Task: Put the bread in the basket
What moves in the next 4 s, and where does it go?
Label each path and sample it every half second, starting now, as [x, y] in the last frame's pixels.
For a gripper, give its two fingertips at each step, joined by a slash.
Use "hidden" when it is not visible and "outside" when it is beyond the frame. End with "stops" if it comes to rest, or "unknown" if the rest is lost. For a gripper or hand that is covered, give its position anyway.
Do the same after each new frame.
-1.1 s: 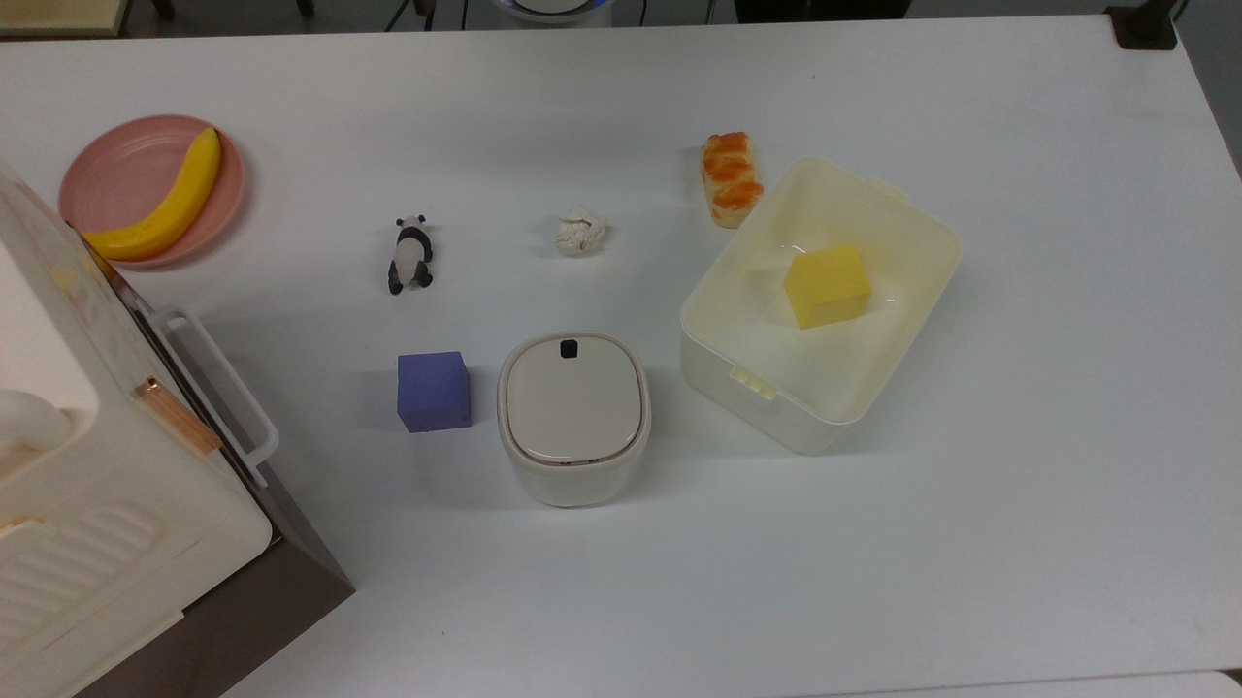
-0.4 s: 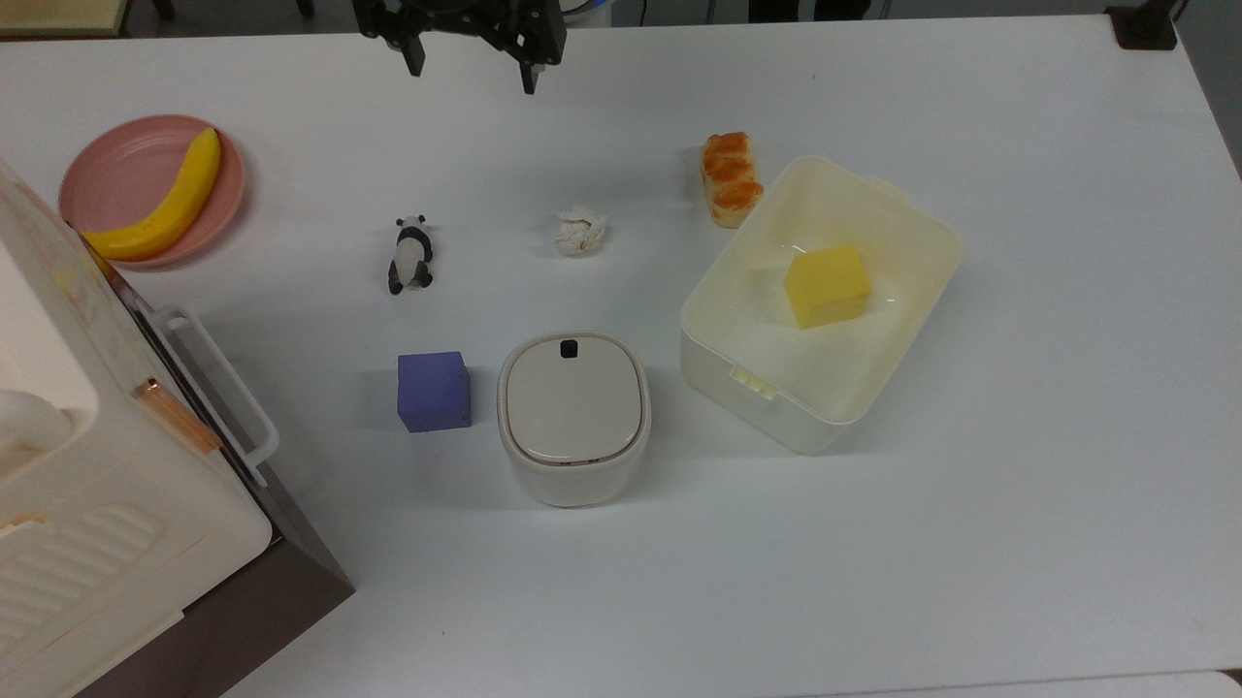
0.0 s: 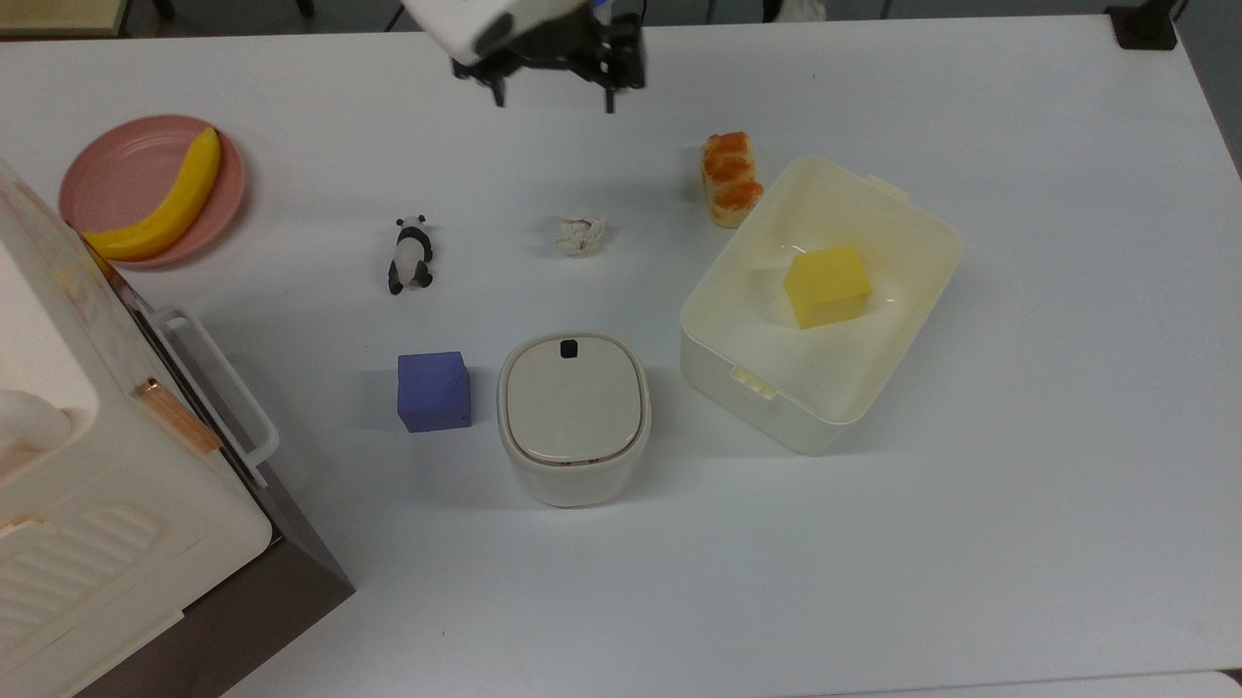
golden bread roll: [732, 178] [732, 178] [732, 178] [731, 179] [729, 179] [722, 168] [733, 184] [756, 304] [766, 330]
gripper: [509, 101]/[609, 106] [611, 157]/[701, 150] [672, 171]/[750, 155] [706, 167]/[771, 149] [713, 172]/[736, 165] [708, 140]/[718, 138] [736, 172]/[746, 171] [766, 255]/[809, 261] [685, 166]/[784, 162]

